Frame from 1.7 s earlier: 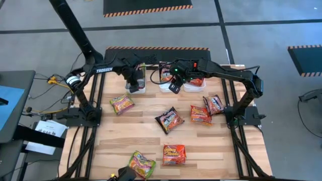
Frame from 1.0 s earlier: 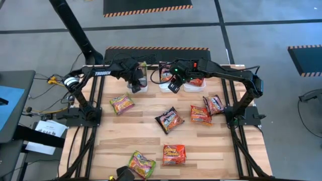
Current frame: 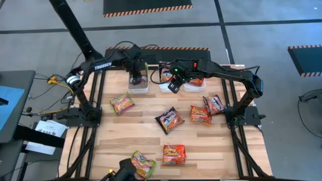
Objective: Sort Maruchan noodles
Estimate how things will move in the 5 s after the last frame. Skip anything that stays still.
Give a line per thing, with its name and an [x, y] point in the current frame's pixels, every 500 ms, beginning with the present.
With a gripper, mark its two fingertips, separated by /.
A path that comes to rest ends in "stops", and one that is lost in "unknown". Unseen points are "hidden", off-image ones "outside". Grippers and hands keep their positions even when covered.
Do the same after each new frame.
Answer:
robot's left gripper: [142, 77]/[142, 77] [137, 70]/[137, 70] [137, 75]/[137, 75] [141, 86]/[141, 86] [143, 90]/[143, 90] [142, 87]/[142, 87] [141, 91]/[141, 91] [135, 88]/[135, 88] stops
robot's right gripper: [171, 82]/[175, 77] [171, 82]/[175, 77] [166, 81]/[169, 77] [166, 82]/[170, 77] [186, 100]/[189, 95] [180, 110]/[182, 105] [172, 112]/[171, 106] [169, 113]/[166, 107] [173, 115]/[172, 110] [175, 114]/[175, 114] [174, 109]/[174, 109]

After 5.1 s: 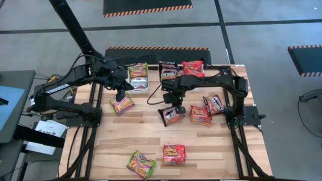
black noodle packet: [172, 115] [168, 96] [168, 88] [169, 81] [170, 76] [170, 77] [170, 79] stops
robot's right gripper: [173, 107]/[173, 107] [172, 92]/[172, 92] [174, 69]/[174, 69] [169, 72]/[169, 72] [174, 69]/[174, 69] [171, 72]/[171, 71] [162, 73]/[163, 71] [161, 81]/[162, 79] [161, 83]/[162, 81] [162, 79]/[163, 77] [172, 88]/[172, 86]

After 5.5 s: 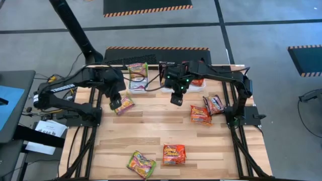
green and pink noodle packet: [141, 164] [141, 164] [141, 164] [141, 164] [141, 164] [141, 164] [140, 163] [138, 161] [135, 158] [132, 149] [131, 131]
robot's left gripper: [121, 98]/[122, 99] [117, 108]/[117, 113] [126, 122]/[124, 128] [136, 138]/[133, 144] [139, 153]/[137, 158] [146, 157]/[143, 162] [145, 160]/[143, 165] [144, 167]/[143, 170] [141, 164]/[141, 164] [135, 146]/[135, 146] [132, 128]/[132, 128]
robot's right gripper: [173, 100]/[174, 96] [173, 117]/[175, 111] [178, 135]/[179, 128] [179, 138]/[180, 130] [190, 136]/[191, 128] [192, 140]/[193, 132] [192, 140]/[192, 132] [190, 139]/[191, 130] [190, 139]/[191, 131] [189, 136]/[191, 129] [188, 133]/[192, 126]

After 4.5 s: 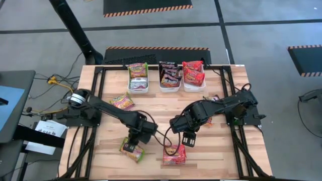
green and pink noodle packet: [132, 149] [131, 131] [133, 97] [136, 77] [137, 76] stops
robot's left gripper: [135, 146]/[135, 146] [132, 128]/[132, 128] [132, 96]/[132, 96] [135, 69]/[135, 69] [137, 73]/[137, 73] [140, 70]/[140, 70] [138, 71]/[139, 74] [139, 65]/[140, 68] [141, 72]/[142, 75] [140, 81]/[141, 84] [141, 83]/[142, 85]
robot's right gripper: [189, 136]/[191, 129] [188, 133]/[192, 126] [183, 118]/[187, 112] [178, 100]/[183, 94] [179, 92]/[184, 87] [179, 92]/[184, 87] [179, 92]/[184, 86] [180, 91]/[184, 86] [185, 92]/[188, 86] [194, 102]/[197, 98] [202, 115]/[204, 109]

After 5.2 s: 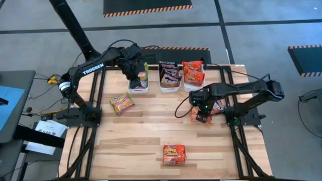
red noodle packet: [201, 115] [201, 115] [200, 115] [197, 116] [188, 108] [187, 84] [193, 79] [194, 81] [194, 81] stops
robot's right gripper: [201, 117]/[203, 112] [199, 118]/[201, 113] [198, 120]/[199, 115] [195, 118]/[195, 118] [186, 110]/[186, 110] [190, 82]/[190, 82] [195, 79]/[195, 79] [194, 78]/[194, 78] [194, 82]/[195, 79] [192, 83]/[194, 79] [198, 98]/[200, 94]

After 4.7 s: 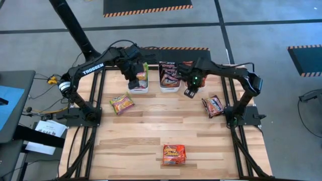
black noodle packet: [213, 106] [213, 106] [213, 106] [213, 107] [213, 107] [201, 100] [189, 93] [175, 82] [169, 80] stops
robot's left gripper: [139, 83]/[140, 86] [136, 94]/[137, 96] [138, 102]/[139, 104] [138, 102]/[139, 105] [138, 102]/[139, 105] [138, 101]/[138, 104] [134, 93]/[134, 96] [130, 88]/[130, 91] stops
robot's right gripper: [194, 91]/[196, 87] [201, 103]/[204, 100] [210, 108]/[214, 105] [210, 109]/[216, 107] [210, 108]/[214, 107] [206, 106]/[206, 106] [192, 100]/[192, 100] [179, 82]/[179, 82] [171, 76]/[171, 76] [173, 77]/[173, 77] [171, 81]/[171, 79]

